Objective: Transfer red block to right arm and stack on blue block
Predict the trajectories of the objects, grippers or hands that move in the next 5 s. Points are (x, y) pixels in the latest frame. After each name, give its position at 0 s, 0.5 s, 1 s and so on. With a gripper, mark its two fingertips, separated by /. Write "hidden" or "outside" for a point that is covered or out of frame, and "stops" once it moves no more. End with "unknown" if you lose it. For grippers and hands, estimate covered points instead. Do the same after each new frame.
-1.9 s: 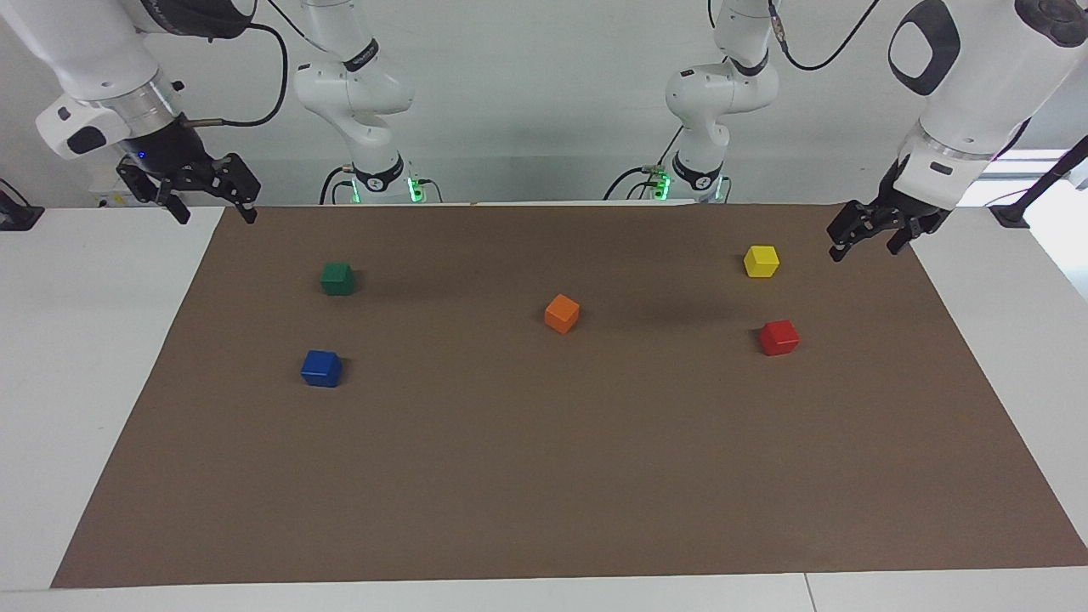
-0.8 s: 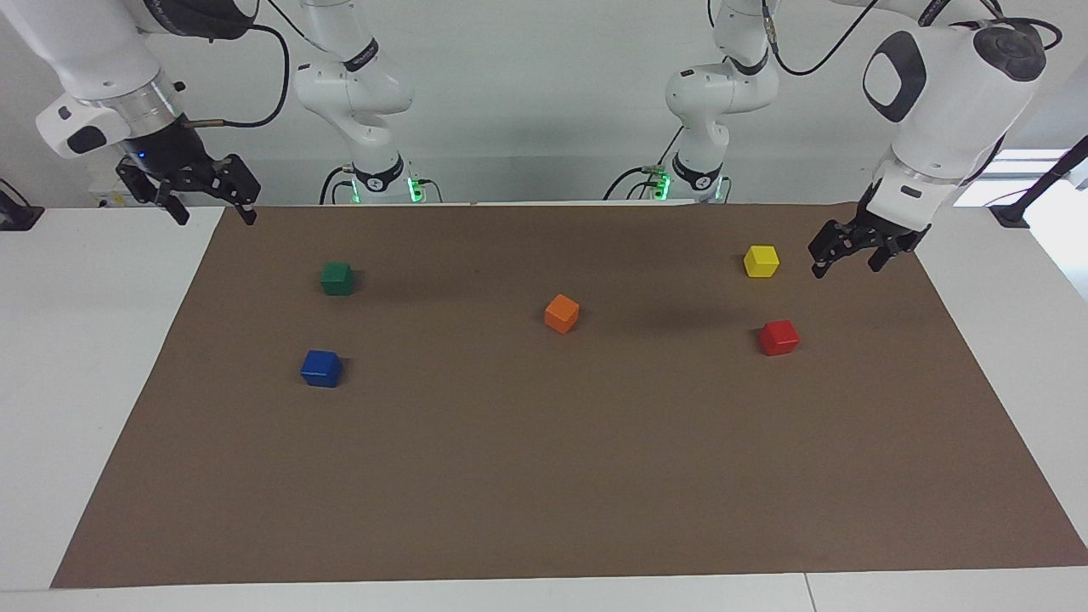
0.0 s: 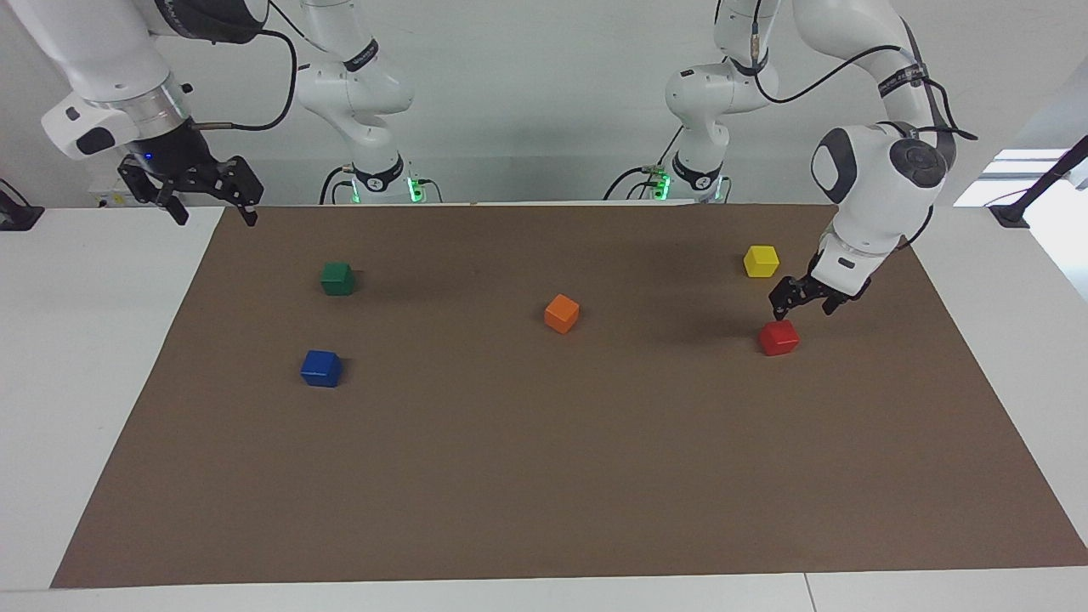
red block: (779, 337) (779, 337) (779, 337) (779, 337) (774, 333) (736, 305) (662, 275) (597, 260) (565, 258) (555, 257) (556, 257)
robot's left gripper: (780, 318)/(825, 312) (769, 328)/(812, 322) (761, 339)/(803, 333) (762, 344)/(799, 338) (770, 341)/(793, 336) (735, 318)/(746, 305) (655, 282)/(654, 260) (593, 272)/(589, 248) (572, 278)/(564, 251) (556, 275)/(548, 249) (558, 272)/(552, 247)
robot's right gripper: (186, 219)/(250, 220) (191, 222)/(255, 222) (282, 243)/(330, 221) (371, 267)/(387, 229) (425, 273)/(413, 238) (458, 277)/(431, 242) (496, 271)/(467, 235) (531, 270)/(500, 235) (546, 272)/(518, 238) (566, 272)/(540, 238) (572, 276)/(548, 241)

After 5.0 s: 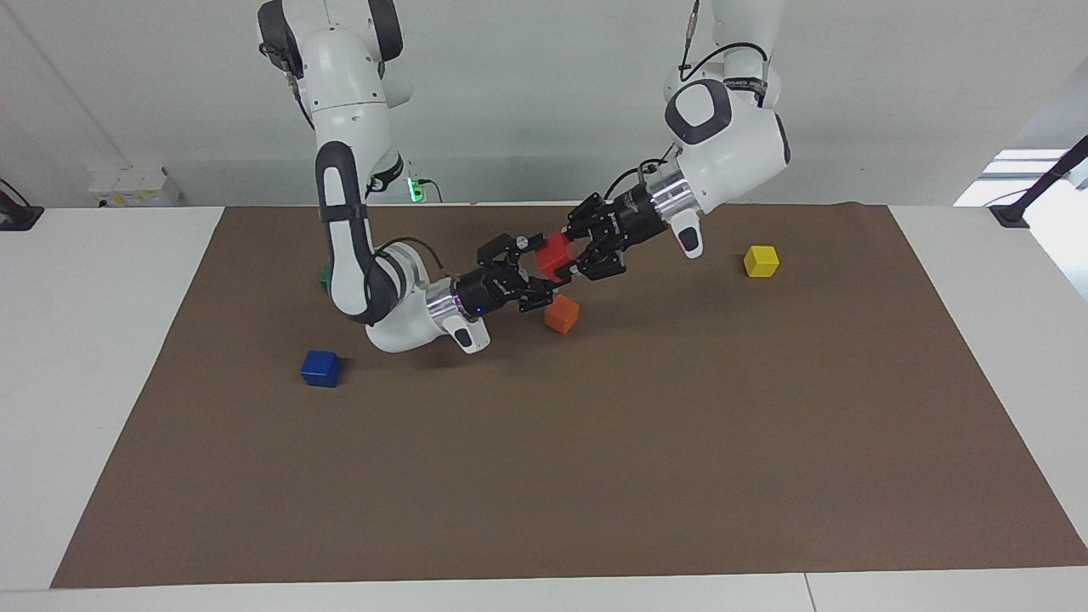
red block: (556, 257) (562, 257) (563, 257) (564, 258) (568, 275) (568, 289) (519, 307) (456, 322) (336, 347) (315, 352) (308, 354)
robot's left gripper: (558, 271)/(552, 246) (564, 273)/(557, 249) (565, 274)/(558, 250) (566, 276)/(560, 251) (588, 282)/(573, 240) (682, 301)/(659, 259) (734, 293)/(734, 266) (763, 287)/(806, 279) (802, 272)/(858, 268) (835, 264)/(892, 259) (844, 252)/(903, 246)
robot's right gripper: (572, 277)/(548, 241) (573, 273)/(558, 249) (574, 274)/(559, 250) (575, 276)/(560, 251) (575, 293)/(565, 270) (572, 307)/(567, 285) (514, 326)/(519, 309) (411, 346)/(433, 338) (319, 356)/(351, 355) (297, 368)/(330, 367) (281, 360)/(310, 362)

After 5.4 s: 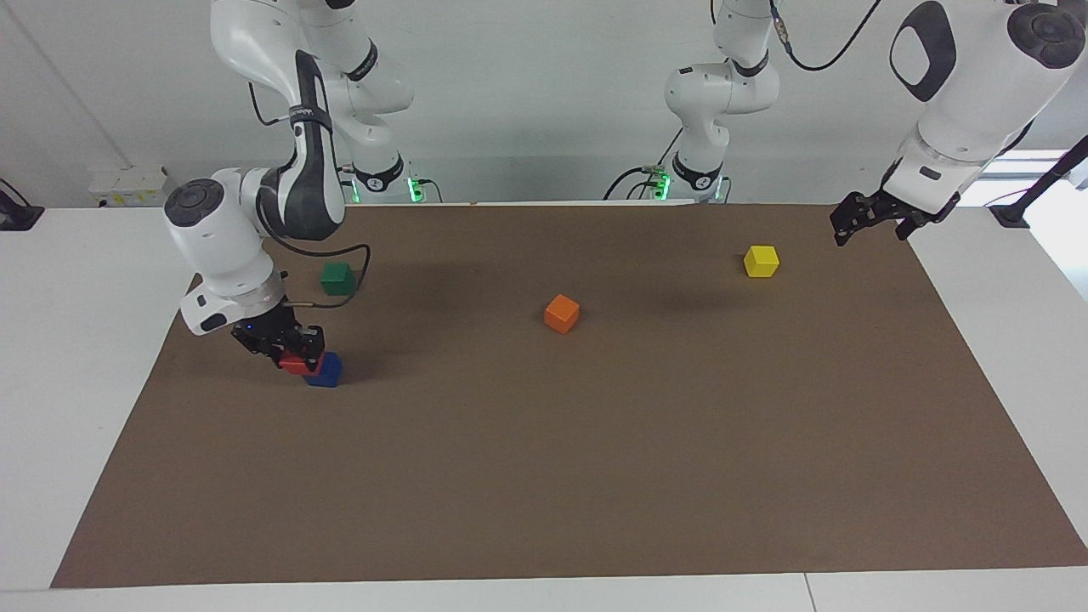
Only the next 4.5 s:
robot's left gripper: (843, 240)/(899, 234) (830, 241)/(886, 236) (831, 245)/(888, 241) (819, 249)/(873, 247) stops
robot's right gripper: (284, 364)/(312, 367) (291, 363)/(319, 366) (293, 362)/(321, 365) (292, 362)/(320, 365) (285, 360)/(325, 364) (275, 345)/(325, 349) (247, 291)/(303, 294) (238, 228)/(297, 229) (230, 224)/(289, 223) (218, 222)/(279, 224)

